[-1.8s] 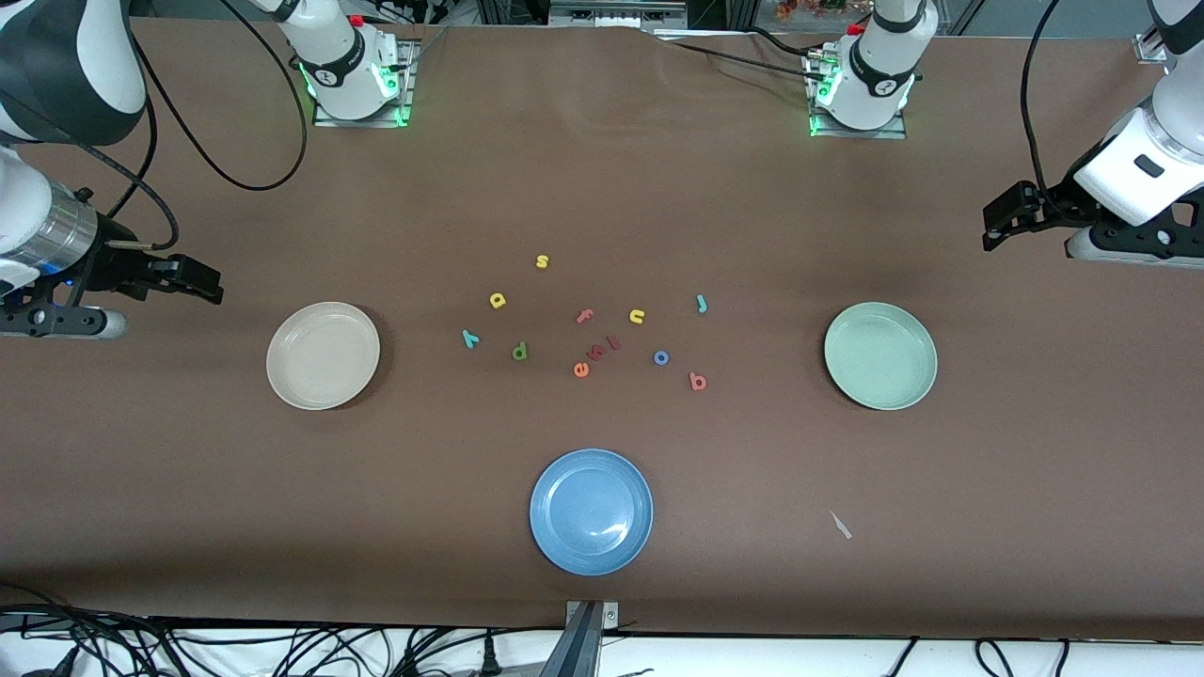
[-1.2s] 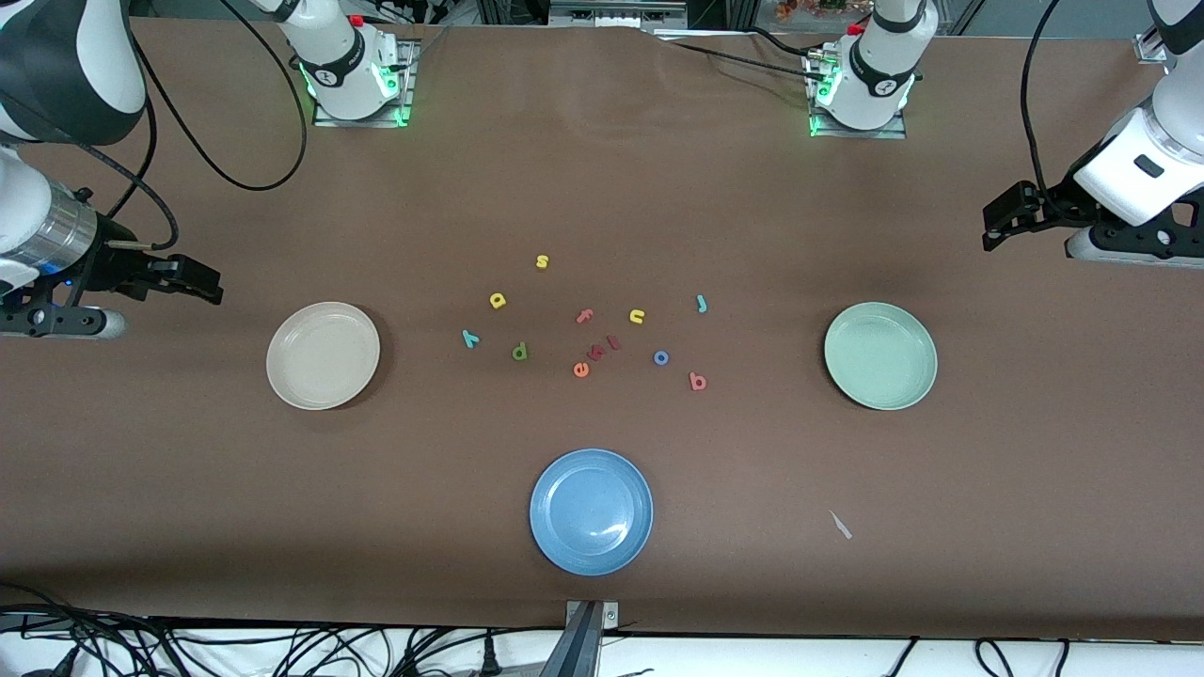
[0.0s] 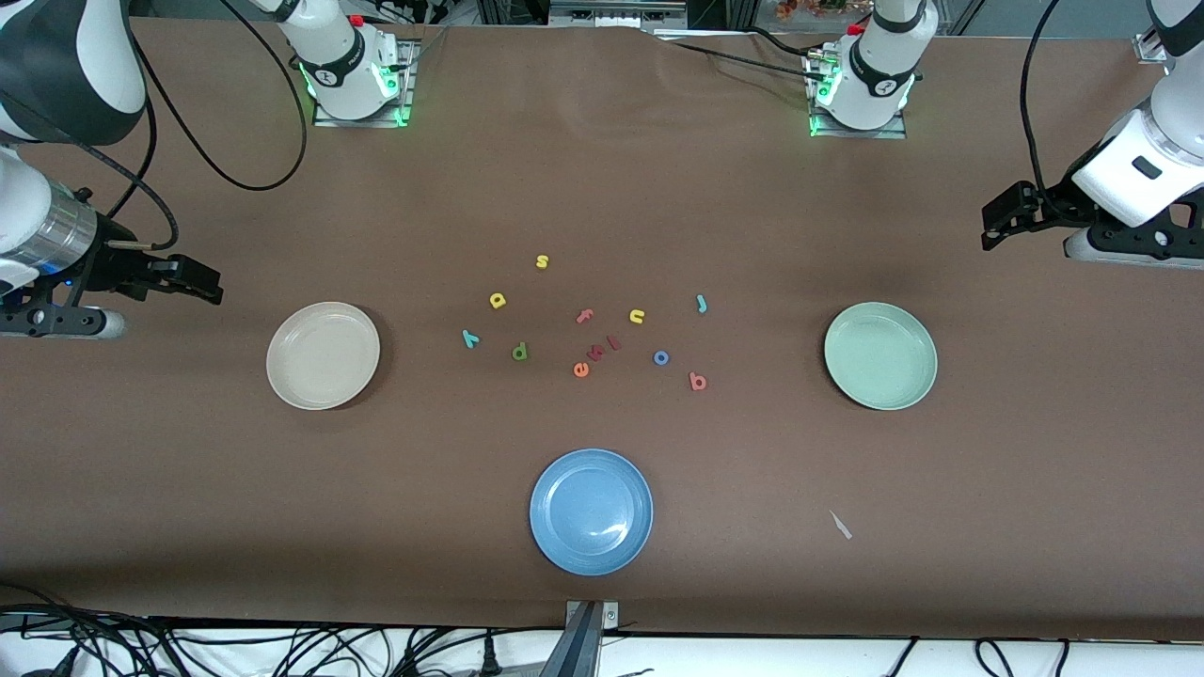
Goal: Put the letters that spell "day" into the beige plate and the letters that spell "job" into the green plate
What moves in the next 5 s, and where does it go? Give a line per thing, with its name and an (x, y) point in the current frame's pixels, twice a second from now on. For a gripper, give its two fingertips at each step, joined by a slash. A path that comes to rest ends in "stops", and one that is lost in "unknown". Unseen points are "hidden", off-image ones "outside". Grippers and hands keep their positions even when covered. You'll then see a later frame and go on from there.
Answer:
robot's left gripper: (986, 243)/(1060, 249) (986, 243)/(1060, 249) (982, 242)/(1056, 249) (981, 240)/(1056, 247) (977, 244)/(1051, 251) (977, 242)/(1051, 249) (979, 241)/(1053, 248) (977, 241)/(1052, 248) (970, 238)/(1044, 246) (970, 237)/(1044, 246) (960, 243)/(1032, 252)

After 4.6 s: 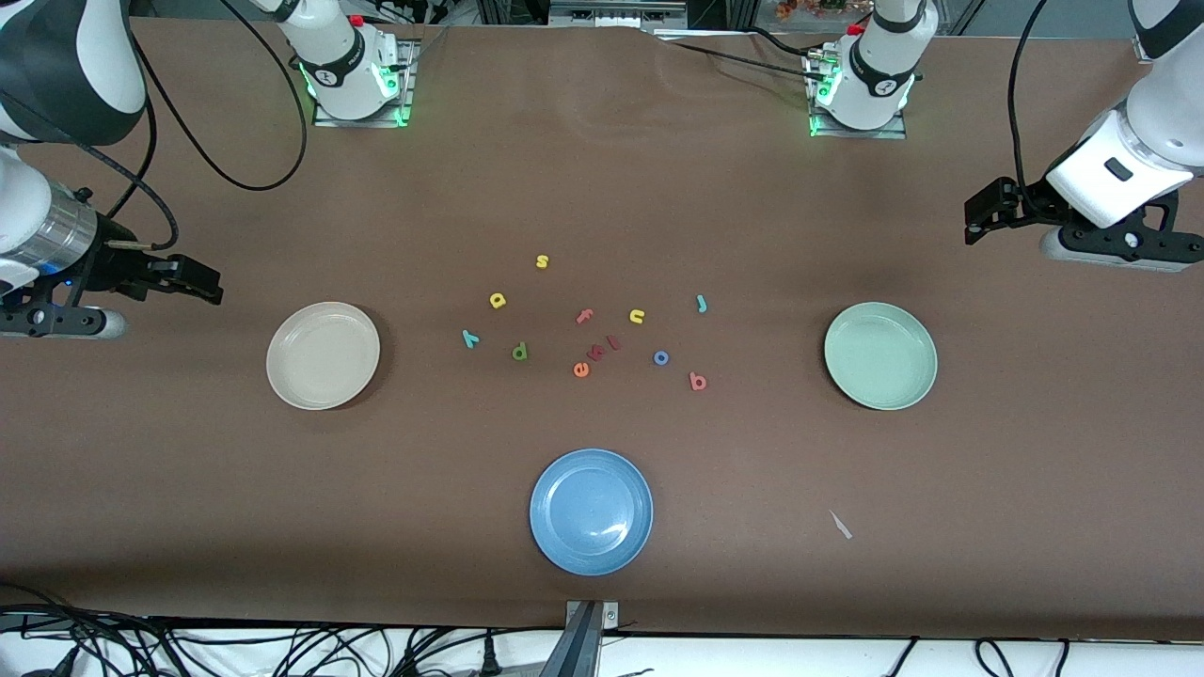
robot's left gripper: (969, 237)/(1043, 246) (957, 245)/(1029, 254) (899, 273)/(965, 287) (843, 293)/(905, 312) (772, 335)/(826, 354) (718, 364)/(769, 373) (680, 372)/(730, 370) (682, 384)/(718, 382) stops
robot's right gripper: (150, 295)/(218, 298) (151, 295)/(219, 298) (153, 294)/(220, 297) (167, 288)/(232, 294) (220, 278)/(283, 292) (272, 276)/(334, 292) (338, 275)/(401, 284) (367, 269)/(429, 275) (411, 267)/(468, 271) (435, 268)/(488, 269) (458, 276)/(508, 273)

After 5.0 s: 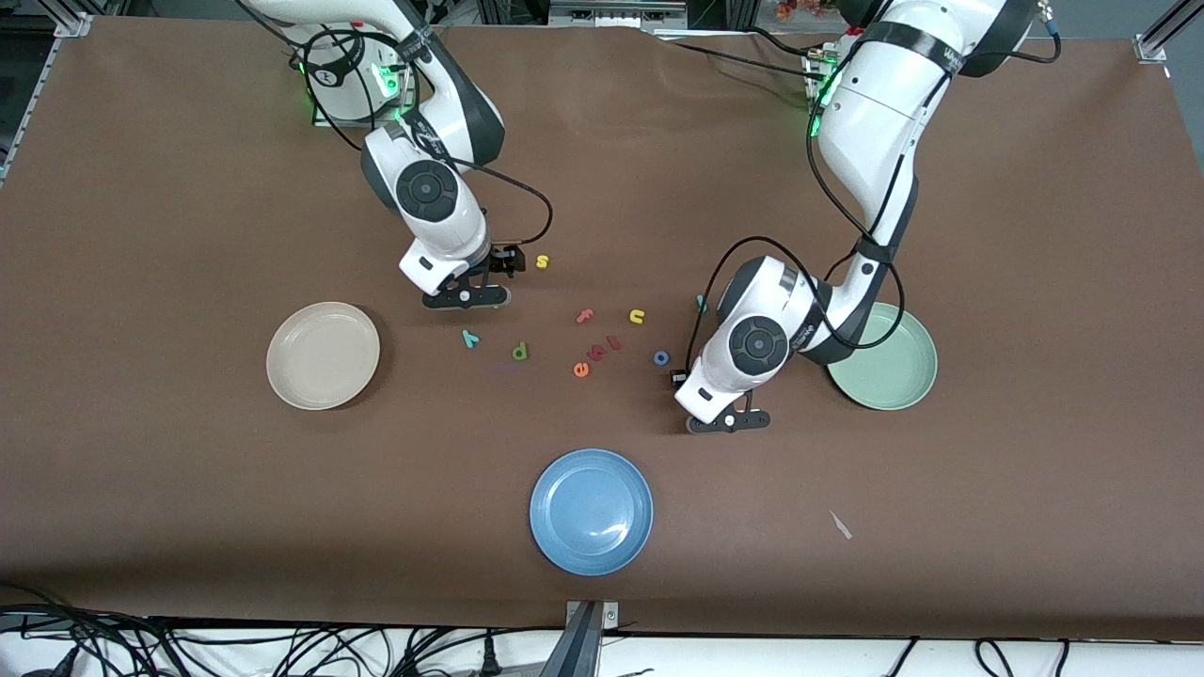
robot's left gripper: (688, 383)/(709, 381) (691, 385)/(704, 384) (703, 387)/(716, 386) (790, 385)/(804, 386) (837, 362)/(850, 364) (847, 355)/(860, 357) (843, 354)/(875, 358) (827, 340)/(878, 350) (765, 320)/(814, 329) (696, 307)/(746, 308) (691, 302)/(722, 301)
robot's right gripper: (458, 276)/(508, 273) (462, 291)/(510, 281) (468, 297)/(513, 286) (479, 298)/(516, 287) (484, 300)/(517, 290) (488, 300)/(514, 291) (490, 300)/(511, 292) (494, 299)/(508, 294) (494, 300)/(507, 295) (444, 306)/(458, 300) (376, 325)/(390, 318)

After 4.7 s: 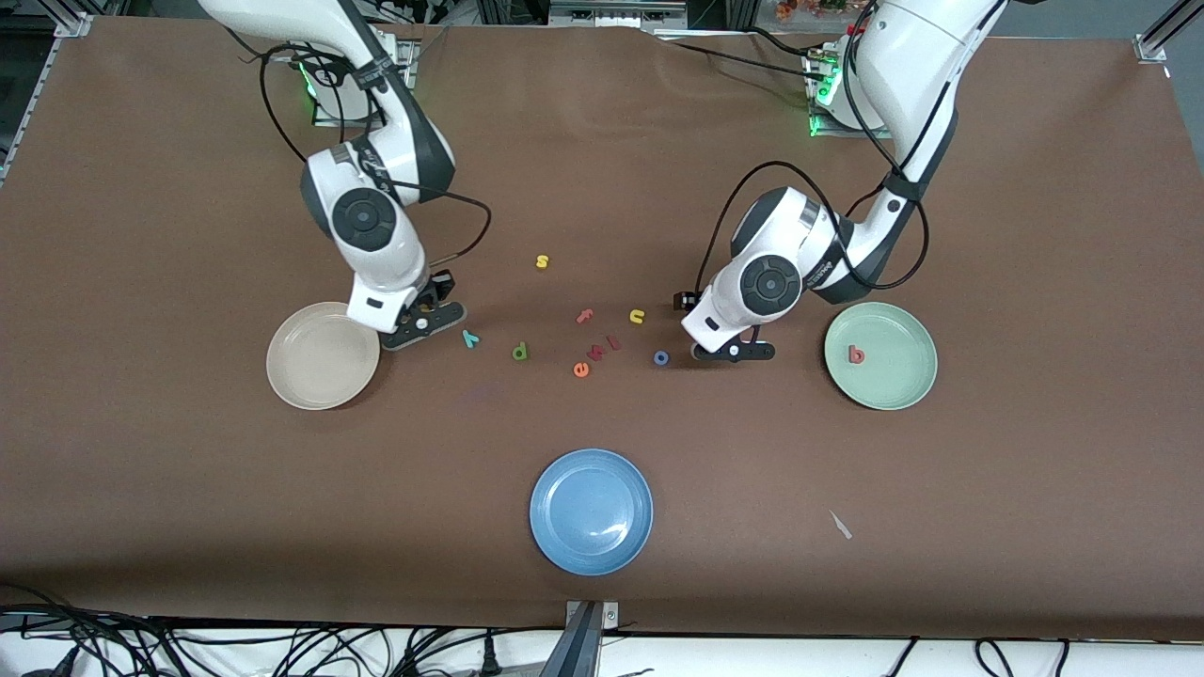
robot's left gripper: (686, 304)/(733, 304) (690, 299)/(720, 298) (689, 297)/(712, 296) (687, 298)/(704, 297) (694, 298)/(698, 298) (742, 304)/(746, 304) (846, 323)/(850, 324) (882, 326)/(886, 327) (861, 324)/(883, 328) (843, 340)/(892, 353) (768, 333)/(818, 351)
robot's right gripper: (412, 315)/(426, 309) (349, 331)/(363, 323) (307, 342)/(321, 334) (316, 344)/(333, 337) (296, 346)/(344, 328) (337, 324)/(387, 312) (390, 311)/(438, 293) (411, 316)/(458, 295) (422, 340)/(466, 316) (445, 347)/(486, 319) (442, 358)/(481, 328)

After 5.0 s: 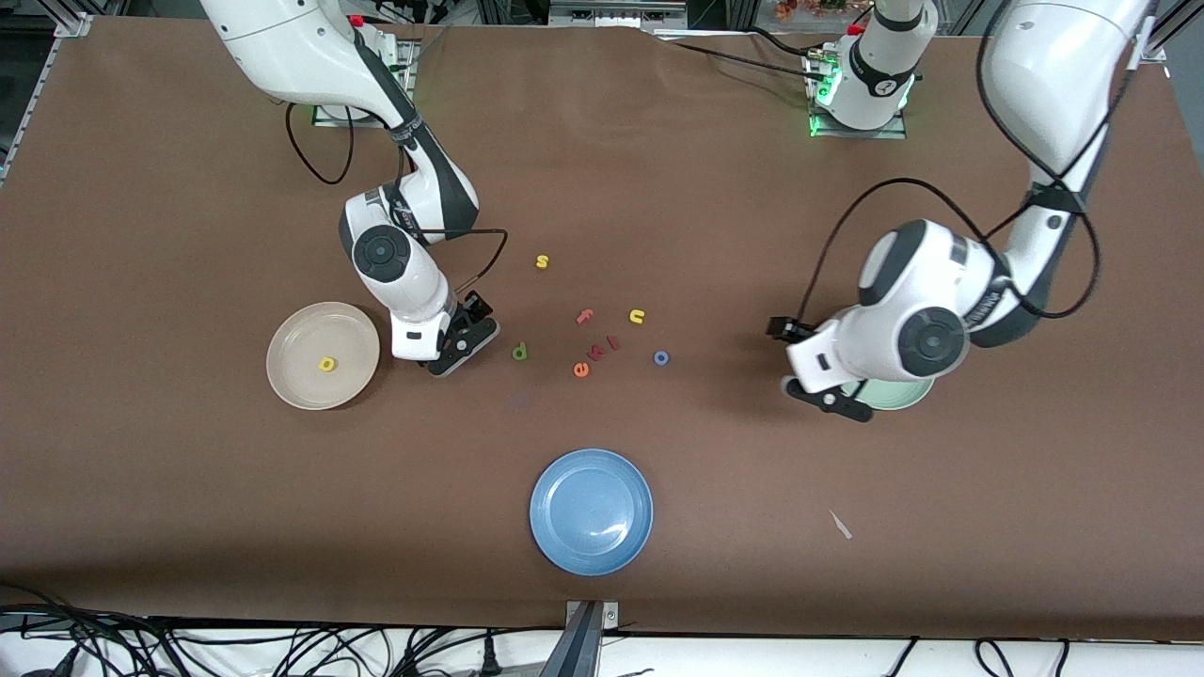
robot's left gripper: (776, 333)/(826, 351) (684, 355)/(735, 365) (634, 346)/(681, 358) (640, 354)/(677, 364) (639, 350)/(672, 359) (650, 354)/(669, 359) (678, 355)/(691, 358) (793, 358)/(807, 362) (893, 365)/(906, 369) (876, 359)/(890, 364) (867, 361)/(908, 374)
robot's right gripper: (442, 358)/(480, 328) (452, 356)/(479, 334) (456, 354)/(478, 335) (462, 350)/(479, 336) (464, 349)/(476, 339) (465, 348)/(476, 340) (465, 349)/(476, 340) (426, 343)/(438, 335) (359, 349)/(373, 342) (329, 361)/(342, 356) (323, 364)/(358, 351)

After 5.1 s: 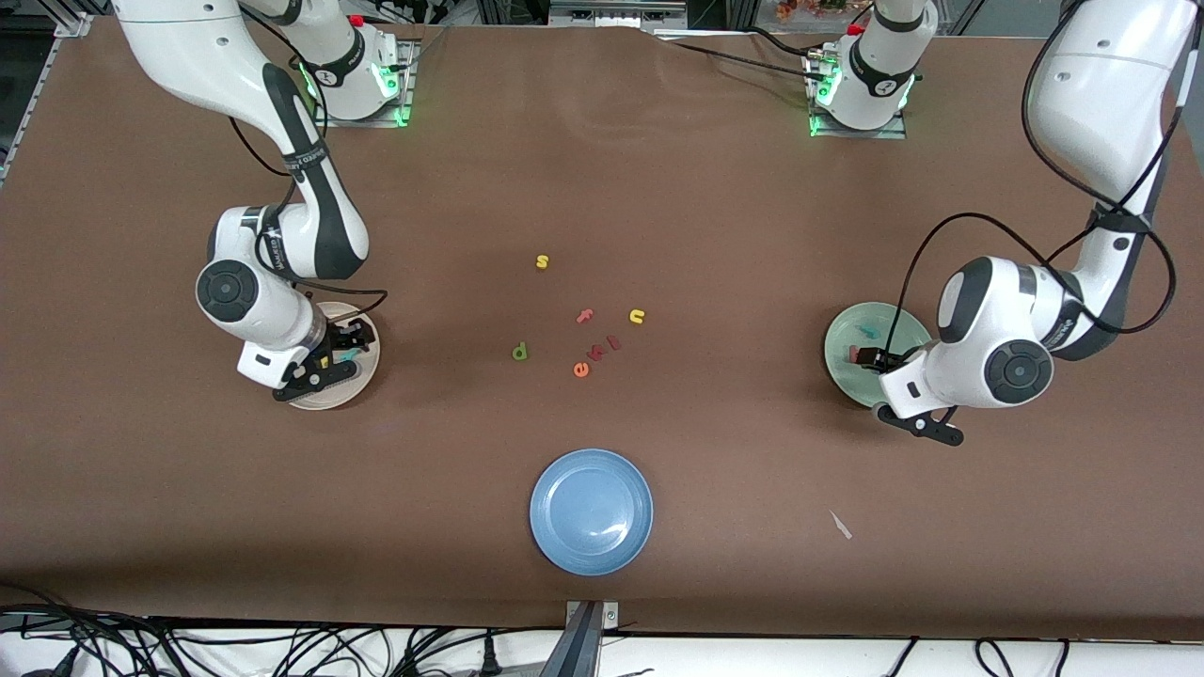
robot's left gripper: (866, 362)/(914, 378) (865, 355)/(922, 372) (894, 336)/(967, 351) (968, 300)/(1048, 308) (964, 260)/(1038, 264) (951, 233)/(1023, 237) stops
robot's right gripper: (323, 362)/(364, 347) (353, 349)/(402, 338) (435, 327)/(484, 324) (486, 322)/(536, 320) (485, 341)/(535, 336) (486, 348)/(535, 338) (492, 354)/(539, 341) (496, 356)/(537, 343) (503, 356)/(533, 347) (507, 356)/(531, 349) (514, 352)/(534, 347)

